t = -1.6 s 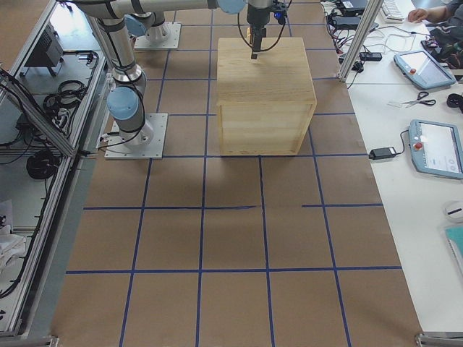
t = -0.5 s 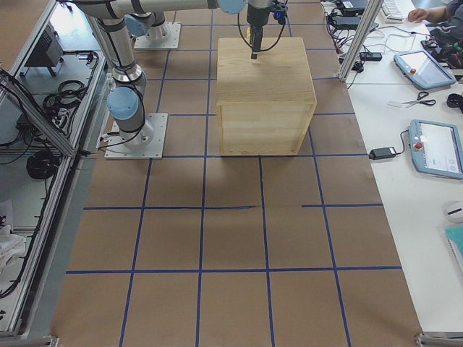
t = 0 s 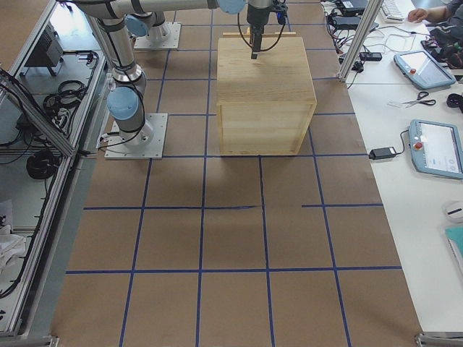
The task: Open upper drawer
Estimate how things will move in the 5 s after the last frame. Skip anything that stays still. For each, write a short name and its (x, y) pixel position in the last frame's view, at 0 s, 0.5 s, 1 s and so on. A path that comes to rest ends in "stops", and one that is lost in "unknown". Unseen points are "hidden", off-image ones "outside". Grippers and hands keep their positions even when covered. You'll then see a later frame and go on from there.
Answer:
wooden upper drawer: (261, 64) (261, 57) (260, 53) (260, 51) (260, 48) (259, 44) (259, 41) stops

